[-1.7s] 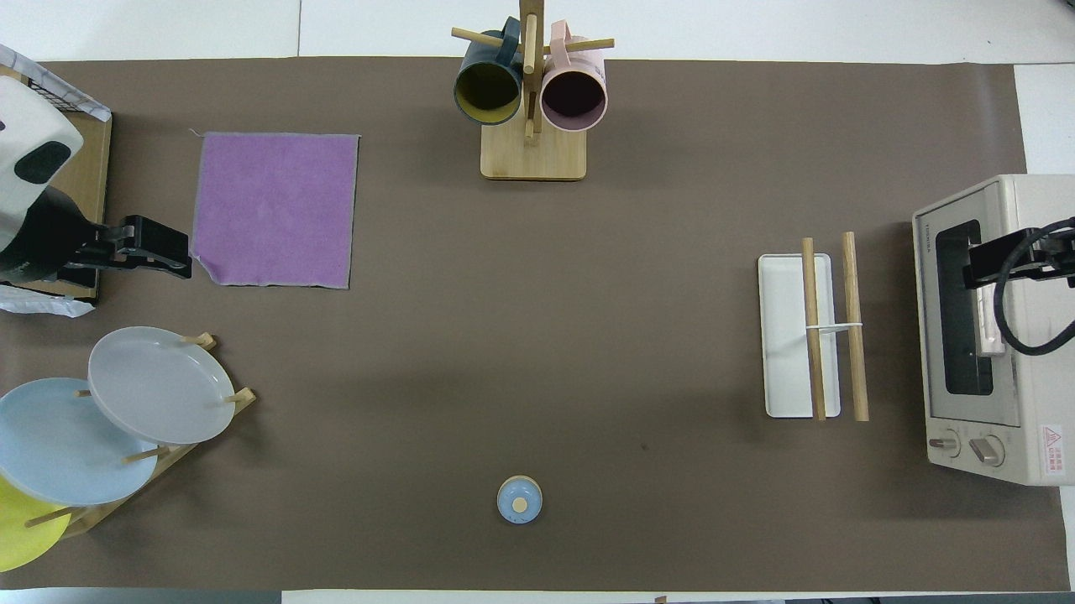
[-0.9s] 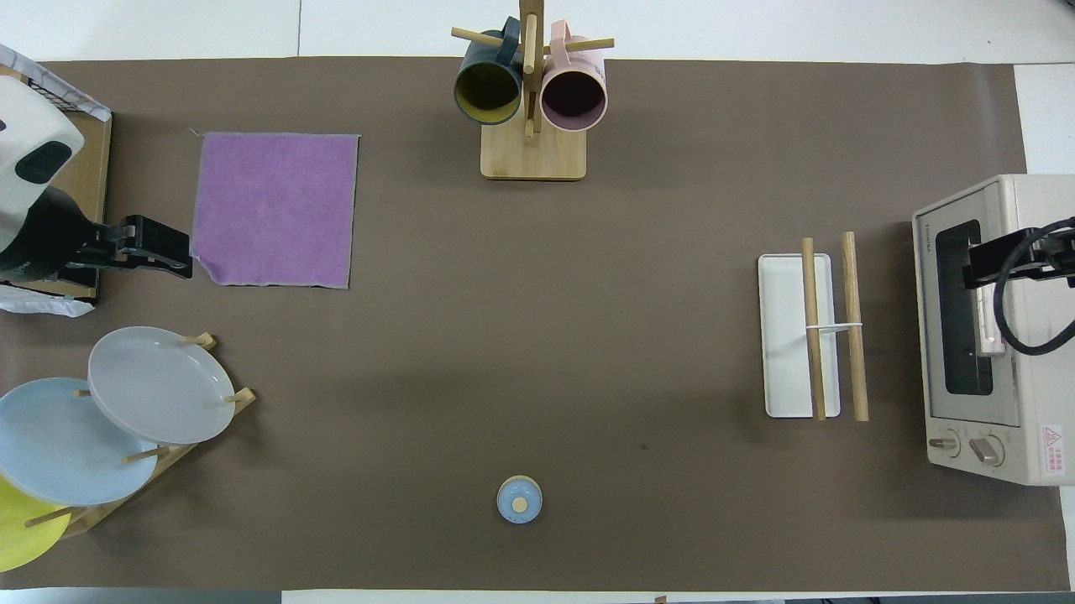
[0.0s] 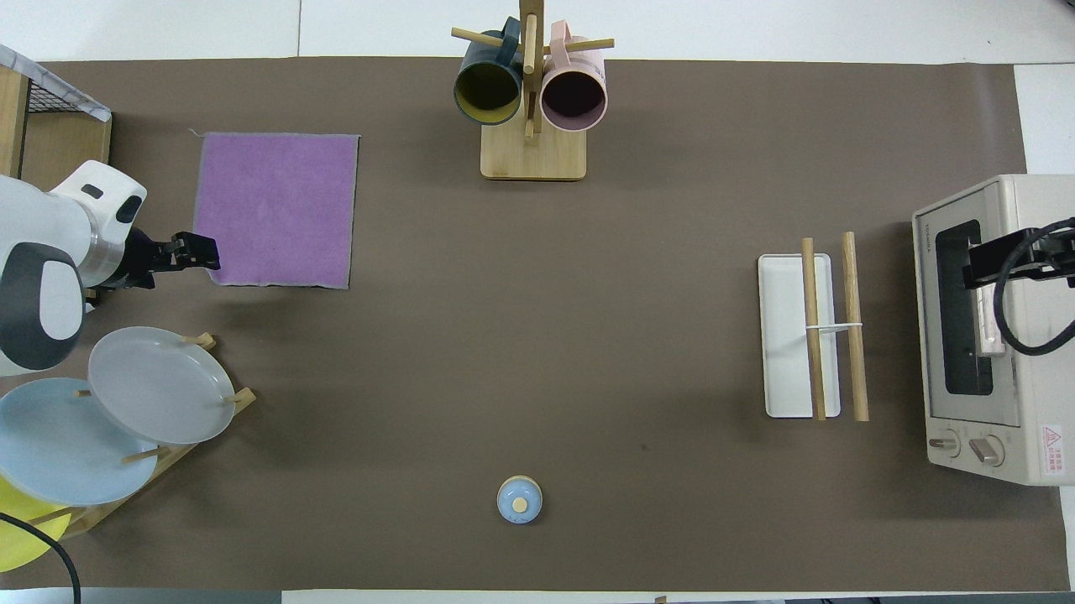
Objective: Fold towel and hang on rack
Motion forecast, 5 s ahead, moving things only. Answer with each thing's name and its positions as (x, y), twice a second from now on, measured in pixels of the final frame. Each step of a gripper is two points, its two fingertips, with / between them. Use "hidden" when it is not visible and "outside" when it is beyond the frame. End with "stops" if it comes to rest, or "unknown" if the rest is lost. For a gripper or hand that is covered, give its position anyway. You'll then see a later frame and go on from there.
purple and grey towel: (275, 210) (275, 210) (275, 210) (275, 210) (275, 210) (280, 209) (302, 209) (324, 226) stops
robot's left gripper: (213, 265)/(153, 283) (229, 270)/(174, 289) (216, 272)/(183, 285) (210, 276)/(196, 281) (204, 276)/(203, 276) (204, 262)/(203, 262) (292, 257)/(291, 257) (326, 295)/(311, 293) (295, 264)/(234, 265) (295, 246)/(239, 252) (311, 254)/(261, 260)
robot's right gripper: (1073, 274)/(975, 276) (1073, 274)/(975, 276) (1073, 274)/(975, 276) (1073, 274)/(975, 276) (1073, 274)/(975, 276) (1073, 274)/(975, 276) (1073, 274)/(975, 276) (1073, 274)/(975, 276) outside/(992, 276) (1065, 288)/(968, 291) (1023, 286)/(928, 294)

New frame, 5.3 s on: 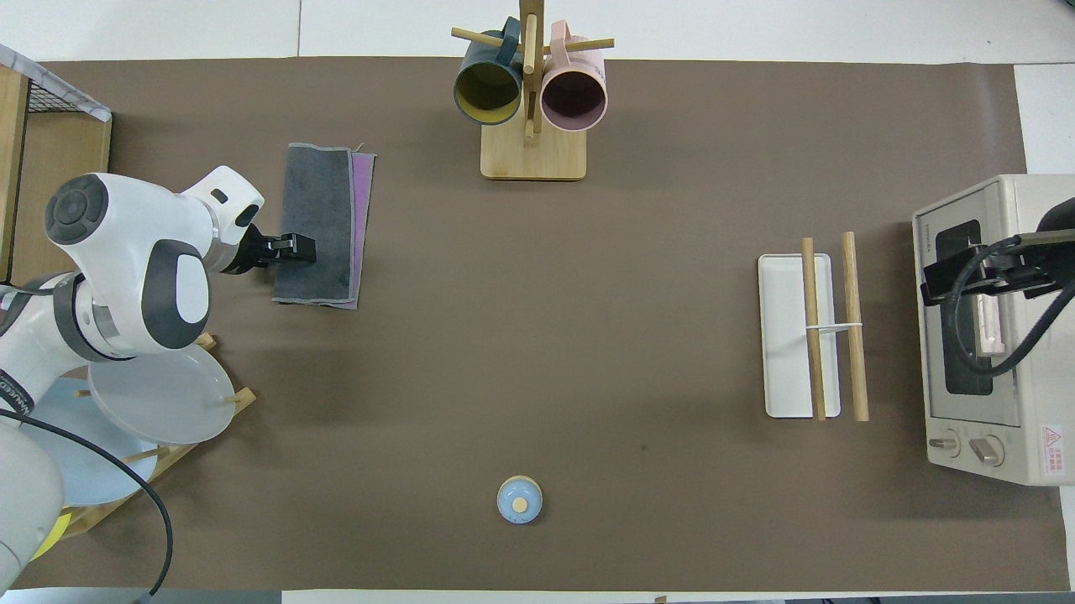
purple and grey towel: (324, 226) (324, 226) (324, 226) (319, 218) (326, 223) (371, 247) (431, 274) (481, 297) stops
robot's left gripper: (310, 257)/(266, 263) (305, 259)/(275, 262) (297, 261)/(295, 261) (292, 242)/(289, 243) (296, 211)/(295, 212) (351, 203)/(351, 206) (422, 243)/(423, 246) (476, 272)/(477, 275) stops
robot's right gripper: (1032, 287)/(937, 294) (1025, 288)/(930, 296) (1025, 289)/(930, 297) (1015, 291)/(922, 298) (1001, 292)/(912, 299) (964, 304)/(880, 297) (740, 327)/(679, 270) (574, 330)/(551, 243) (545, 322)/(528, 237) (510, 302)/(502, 261) (504, 277)/(504, 275)

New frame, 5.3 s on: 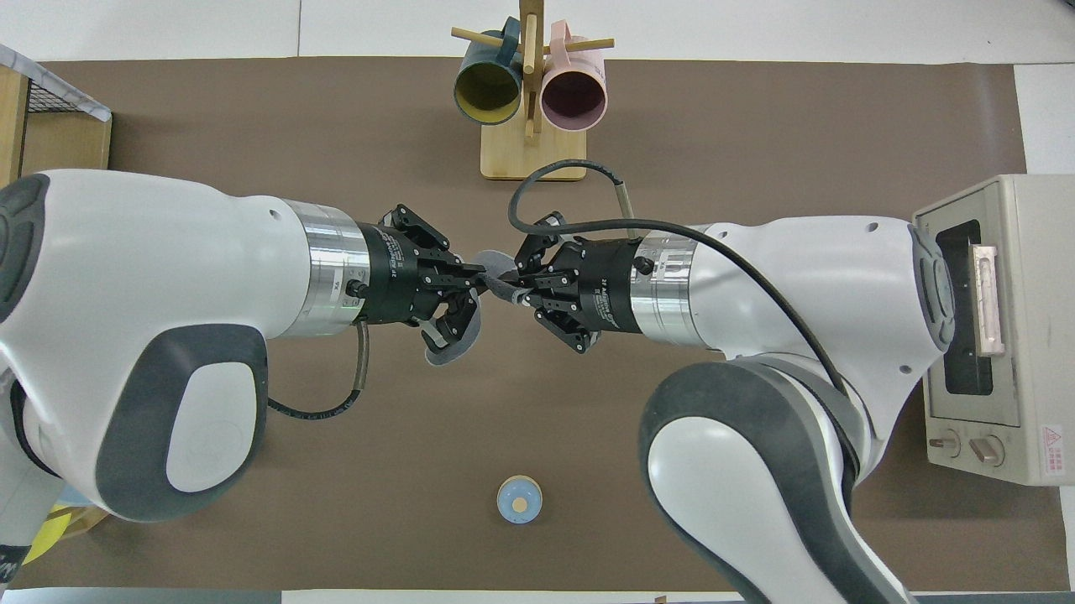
purple and grey towel: (475, 299) (580, 318) (693, 326) (774, 327) (810, 330) (826, 331) (838, 336) (840, 341) (840, 346) (832, 346) (820, 347)
robot's left gripper: (476, 274)/(481, 283) (458, 244)/(485, 319) (360, 231)/(356, 316) (236, 226)/(193, 290) (185, 247)/(104, 272) (174, 261)/(83, 271) (178, 260)/(89, 270) stops
robot's right gripper: (507, 286)/(507, 285) (583, 313)/(581, 312) (716, 327)/(714, 327) (808, 331)/(806, 332) (855, 326)/(853, 326) (882, 327)/(880, 328) (903, 343)/(901, 343) (901, 352)/(900, 352) (902, 360)/(900, 360) (899, 360)/(897, 360) (944, 330)/(896, 345)

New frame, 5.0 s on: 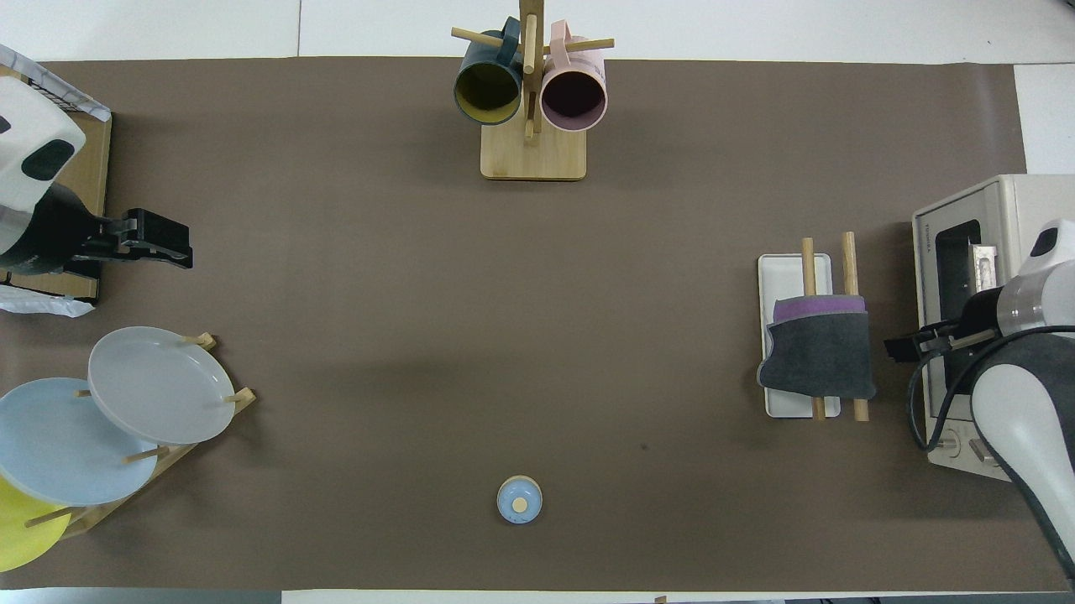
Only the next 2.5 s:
robot's right gripper: (942, 331)/(896, 345) (1036, 288)/(957, 315) (1048, 272)/(957, 287) (1048, 270)/(955, 284) (1050, 269)/(956, 283) (1057, 271)/(962, 284)

